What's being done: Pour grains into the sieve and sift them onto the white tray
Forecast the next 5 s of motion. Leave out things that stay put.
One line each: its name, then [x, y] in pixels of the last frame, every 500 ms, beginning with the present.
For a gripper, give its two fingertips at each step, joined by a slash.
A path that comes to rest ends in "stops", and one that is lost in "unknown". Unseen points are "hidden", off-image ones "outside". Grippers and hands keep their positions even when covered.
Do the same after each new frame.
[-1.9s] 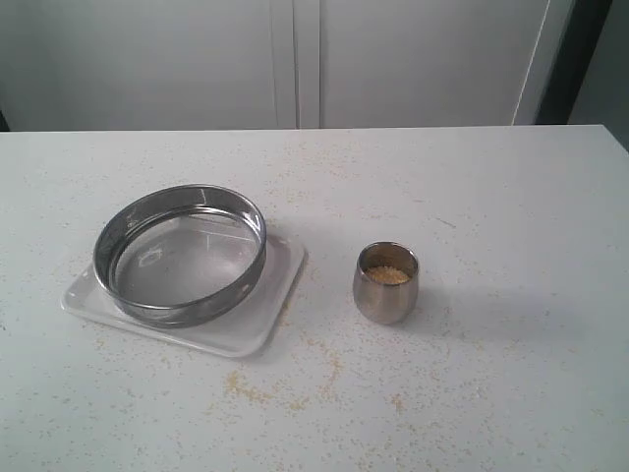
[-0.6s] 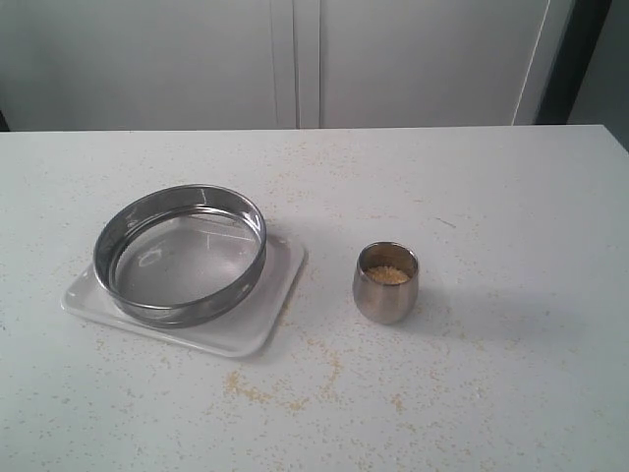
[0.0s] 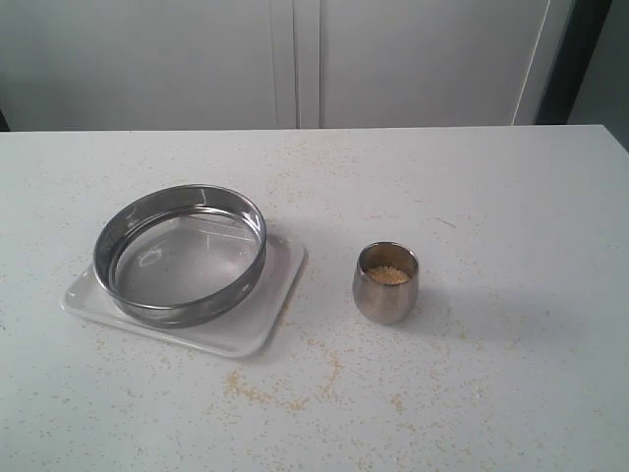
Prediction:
robot's right gripper: outside [554, 208]/[555, 208] [486, 269]/[486, 269] [468, 298]/[468, 298] [436, 318]/[495, 290] [417, 300]/[481, 265] [389, 308]/[453, 270] [367, 299]/[423, 262] [351, 300]/[400, 260] [349, 305]/[386, 272] [349, 304]/[386, 272]

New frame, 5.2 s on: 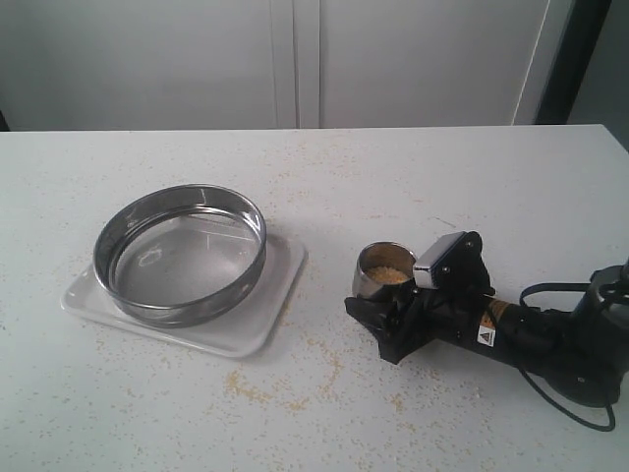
small steel cup: [386, 282] [389, 245] [395, 197] [365, 171] [307, 156] [277, 143] [266, 154] [262, 175] [239, 180] [229, 174] [226, 173]
pile of yellow and white grains: [386, 279] [390, 245] [398, 214] hidden hidden hidden hidden hidden hidden hidden hidden
robot's right gripper: [349, 304]/[386, 272] [352, 266]/[392, 235] [362, 219]/[407, 196] [316, 203]/[362, 174] [264, 186]/[315, 154] [248, 156]/[305, 122] [244, 184]/[296, 144] [254, 213]/[297, 166] [248, 213]/[271, 154] [250, 208]/[264, 146] [244, 202]/[252, 139]

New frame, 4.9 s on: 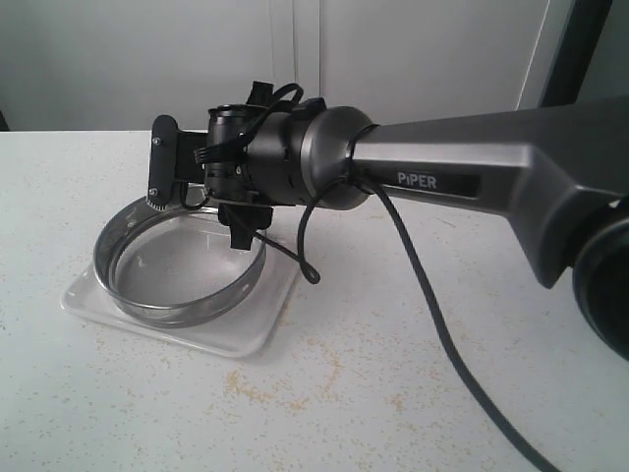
small steel cup: [226, 170] [226, 183] [224, 181] [222, 179] [220, 179] [218, 178] [216, 178] [214, 179] [212, 181] [225, 179] [221, 176]
pile of yellow and white grains: hidden hidden hidden [192, 258] [189, 261] [186, 264] stops
robot's right gripper: [246, 201]/[255, 138] [245, 216]/[252, 156] [235, 197]/[238, 136] [240, 203]/[238, 143] [238, 203]/[235, 143] [245, 207]/[235, 148] [242, 200]/[231, 141] [237, 193]/[221, 134] [233, 203]/[213, 146] [253, 196]/[226, 142] [249, 192]/[222, 138]

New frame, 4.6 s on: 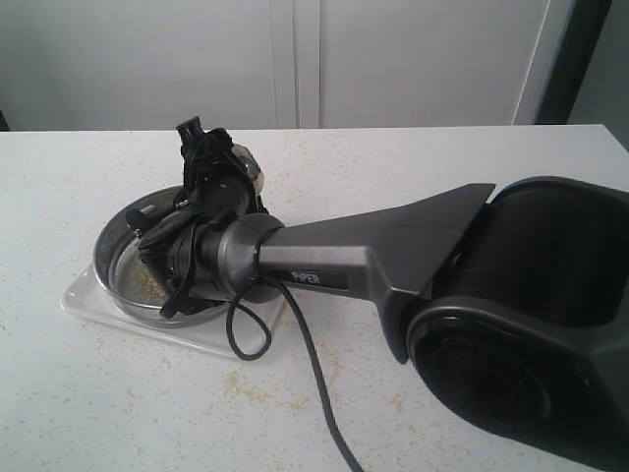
small steel cup: [227, 179] [219, 175] [211, 171] [209, 168] [210, 166] [212, 163] [219, 167] [213, 183] [192, 197] [193, 204] [263, 198]
robot's right gripper: [251, 195]/[223, 141] [247, 186]/[218, 132] [231, 185]/[198, 133] [237, 179]/[194, 132] [231, 174]/[188, 126] [237, 172]/[196, 123] [240, 170]/[210, 115] [244, 210]/[235, 149] [191, 237]/[211, 172] [164, 244]/[210, 192] [237, 233]/[288, 197]

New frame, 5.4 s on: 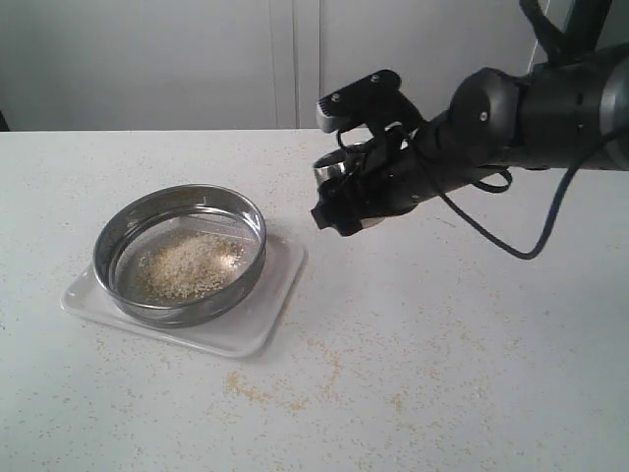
small steel cup: [351, 189] [441, 178] [476, 189] [488, 179] [499, 170] [512, 189] [513, 206] stops
robot's right gripper: [325, 217]/[377, 191] [414, 199]/[471, 182] [441, 211]/[498, 196] [388, 191]/[438, 179] [466, 163]/[520, 163] [478, 200]/[532, 198] [476, 214]/[529, 211] [476, 213]/[529, 210] [476, 217]/[528, 213] [469, 215]/[535, 211] [476, 175]/[547, 168]

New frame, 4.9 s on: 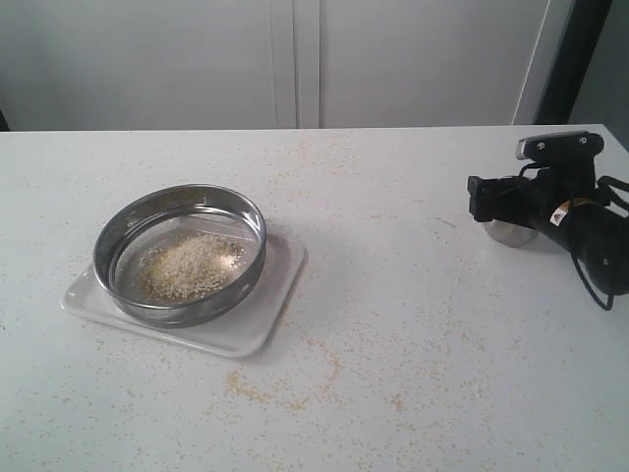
robot's right gripper: [474, 184]/[543, 179] [488, 135]/[565, 123] [535, 97]/[547, 96] [585, 112]/[586, 112] [588, 170]/[588, 170] [514, 271]/[514, 271] [554, 252]/[554, 252] [585, 280]/[585, 280] stops

